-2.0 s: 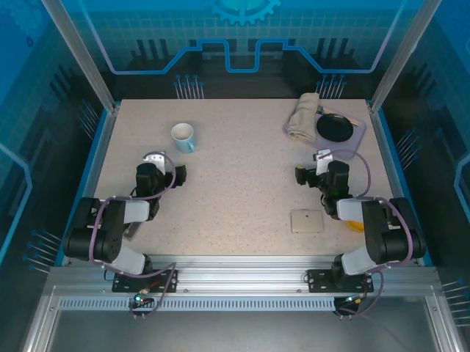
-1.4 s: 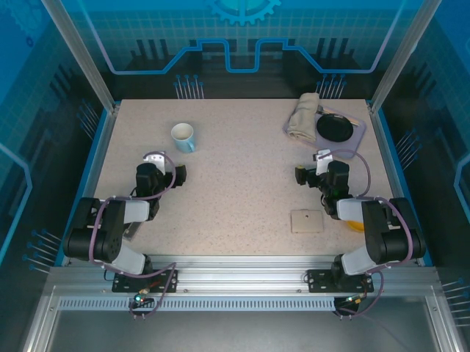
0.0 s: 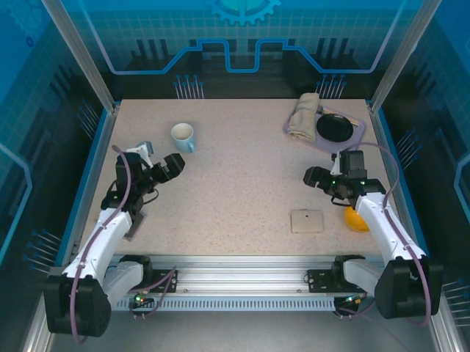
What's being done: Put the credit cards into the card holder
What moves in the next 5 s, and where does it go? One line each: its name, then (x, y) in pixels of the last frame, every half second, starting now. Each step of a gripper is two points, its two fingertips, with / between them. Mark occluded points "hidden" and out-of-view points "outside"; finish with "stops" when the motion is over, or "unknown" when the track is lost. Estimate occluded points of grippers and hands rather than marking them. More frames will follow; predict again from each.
beige card holder wallet: (307, 221) (307, 221) (300, 221) (277, 214) (277, 214) (253, 220) (253, 220) (254, 217) (254, 214) (255, 211) (256, 210)
robot's left gripper: (161, 167)/(181, 158) (190, 192)/(209, 185) (190, 204)/(208, 196) (196, 209)/(215, 202) (201, 212)/(220, 205) (203, 208)/(221, 199) (220, 219)/(236, 210) (236, 232)/(247, 224) (244, 219)/(251, 214) (245, 214)/(247, 212) (246, 211)/(247, 211)
robot's right gripper: (308, 177)/(327, 185) (294, 208)/(312, 214) (283, 219)/(299, 229) (262, 199)/(278, 209) (274, 211)/(290, 218) (249, 217)/(264, 226) (259, 208)/(268, 210) (263, 219)/(271, 220) (261, 223)/(268, 225) (261, 220)/(270, 222) (262, 204)/(272, 204)

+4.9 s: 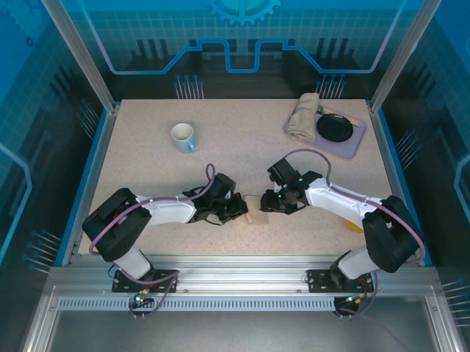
clear box of cards: (121, 219) (121, 219) (121, 219) (121, 219) (121, 219) (121, 219) (121, 219) (121, 219) (121, 219) (128, 213) (141, 205)
gold credit card with black stripe: hidden hidden hidden hidden (108, 210) (108, 210) (108, 210) (108, 210) (108, 210) (115, 205) (130, 196)
robot's left gripper: (246, 211)/(247, 211) (246, 212)/(247, 211) (246, 211)/(246, 211) (241, 215)/(242, 215) (228, 212)/(238, 209) (174, 199)/(195, 189) (98, 213)/(114, 187) (90, 233)/(93, 204) (97, 227)/(94, 200) (107, 222)/(102, 197) (124, 214)/(121, 191)
robot's right gripper: (265, 208)/(275, 209) (256, 212)/(267, 211) (259, 209)/(266, 208) (274, 208)/(280, 207) (270, 202)/(281, 200) (255, 194)/(270, 193) (240, 201)/(259, 198) (238, 202)/(257, 199) (236, 205)/(255, 201) stops

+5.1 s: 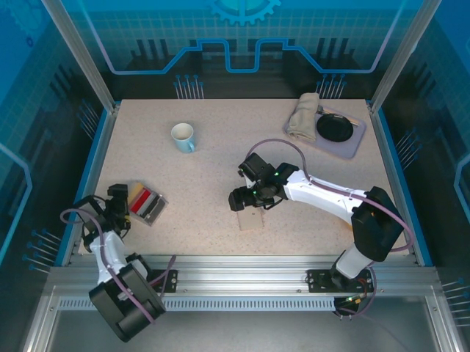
clear box of cards: (144, 203) (156, 194) (169, 187) (187, 182) (206, 177) (233, 173) (255, 174) (267, 175) stops
gold credit card with black stripe: (133, 194) (147, 183) (161, 177) (181, 169) (204, 163) (234, 160) (260, 161) (273, 163) (273, 163) (273, 163) (274, 167)
robot's left gripper: (127, 212)/(126, 189) (141, 200)/(145, 178) (148, 194)/(155, 172) (165, 183)/(176, 165) (191, 176)/(205, 161) (218, 171)/(234, 159) (246, 167)/(263, 158) (260, 157)/(277, 149) (234, 167)/(254, 159) (214, 193)/(233, 184) (220, 190)/(239, 180)
robot's right gripper: (235, 205)/(255, 202) (236, 207)/(255, 204) (235, 207)/(254, 203) (241, 204)/(259, 202) (245, 201)/(263, 202) (261, 199)/(277, 202) (267, 203)/(283, 207) (286, 192)/(301, 198) (284, 157)/(301, 163) (270, 155)/(283, 162) (271, 167)/(284, 175)

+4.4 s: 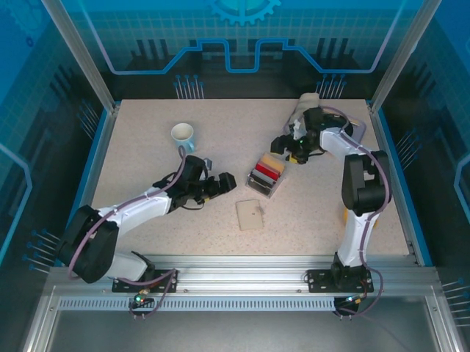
gold credit card with black stripe: (273, 163) (274, 166) (274, 170) (275, 171) (276, 172) (277, 171) stops
robot's left gripper: (215, 193)/(234, 184) (219, 191)/(237, 181) (232, 184)/(245, 175) (240, 186)/(248, 180) (242, 186)/(251, 178) stops
robot's right gripper: (271, 153)/(286, 159) (271, 167)/(283, 175) (273, 167)/(289, 166) (272, 167)/(288, 160) (272, 169)/(288, 163) (275, 173)/(290, 166) (277, 170)/(291, 163) (277, 170)/(286, 165) (278, 169)/(282, 167) stops

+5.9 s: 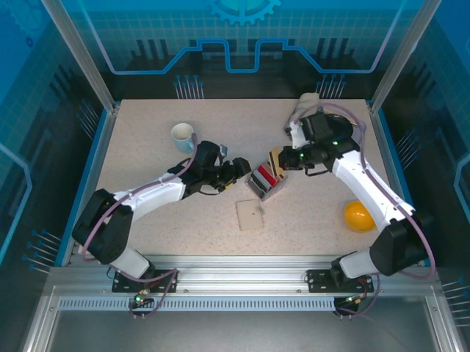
gold credit card with black stripe: (276, 162) (270, 163) (264, 163) (268, 170) (265, 186) (262, 205) (269, 212) (267, 213) stops
robot's left gripper: (236, 181)/(250, 170) (251, 168)/(260, 158) (258, 161)/(261, 157) (259, 160)/(262, 156) (232, 186)/(241, 179) (223, 206)/(234, 199) (235, 211)/(247, 206) (234, 214)/(248, 210) (239, 214)/(252, 211) (248, 217)/(265, 214) (251, 213)/(265, 209)
robot's right gripper: (280, 163)/(280, 163) (272, 164)/(272, 164) (269, 164)/(270, 165) (270, 167)/(270, 167) (267, 188)/(267, 188) (264, 205)/(264, 205) (273, 215)/(273, 215) (269, 212)/(269, 212) (268, 214)/(268, 214) (272, 214)/(272, 214) (268, 213)/(268, 213)

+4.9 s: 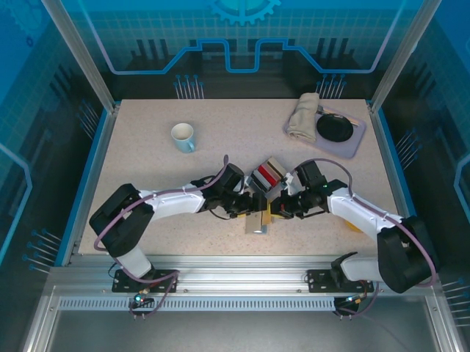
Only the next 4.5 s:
gold credit card with black stripe: (265, 213) (261, 212) (265, 213) (271, 215) (272, 213) (272, 212) (272, 211) (276, 213) stops
robot's left gripper: (250, 213)/(266, 209) (254, 212)/(261, 210) (253, 208)/(253, 208) (232, 209)/(233, 209) (228, 214)/(230, 213) (229, 215)/(230, 215) (231, 218)/(232, 217) stops
robot's right gripper: (269, 213)/(269, 213) (265, 212)/(265, 212) (269, 213)/(269, 213) (275, 218)/(275, 218) (274, 211)/(274, 211) (275, 212)/(275, 212) (274, 211)/(274, 211) (278, 213)/(278, 213) stops

